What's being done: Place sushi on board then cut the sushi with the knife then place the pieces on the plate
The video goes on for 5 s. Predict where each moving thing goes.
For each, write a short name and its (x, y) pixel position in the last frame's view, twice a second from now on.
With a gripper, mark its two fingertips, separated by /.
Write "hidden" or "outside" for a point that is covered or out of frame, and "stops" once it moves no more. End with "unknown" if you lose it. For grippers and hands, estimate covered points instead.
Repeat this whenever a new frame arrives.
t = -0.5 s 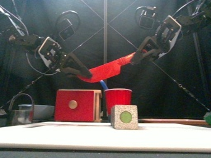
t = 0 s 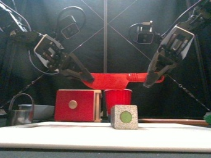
red plastic knife: (118, 80) (123, 89) (127, 97) (131, 107) (131, 103) (130, 89) (133, 97) (136, 108) (136, 97) (136, 91) (138, 99)
robot's left gripper: (81, 82)/(79, 81) (90, 96)/(87, 95) (89, 98)/(86, 98) (88, 109)/(85, 109) (91, 101)/(89, 101) (90, 89)/(86, 89) (90, 97)/(86, 97) (89, 114)/(85, 115) (94, 85)/(90, 84) (91, 90)/(86, 90) (89, 100)/(83, 100)
robot's right gripper: (148, 83)/(147, 84) (158, 93)/(157, 93) (158, 99)/(157, 99) (160, 114)/(159, 114) (157, 105)/(156, 106) (161, 92)/(160, 92) (162, 97)/(161, 97) (168, 117)/(167, 117) (164, 97)/(163, 97) (170, 92)/(169, 93) (170, 98)/(169, 99)

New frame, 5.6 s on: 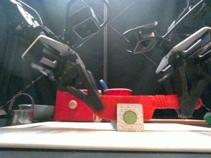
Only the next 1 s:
red plastic knife: (140, 106) (134, 72) (127, 69)
robot's left gripper: (89, 105)/(83, 105) (98, 65)/(95, 63) (103, 64)/(96, 59)
robot's right gripper: (172, 108)/(171, 109) (156, 79)/(155, 80) (151, 80)/(150, 80)

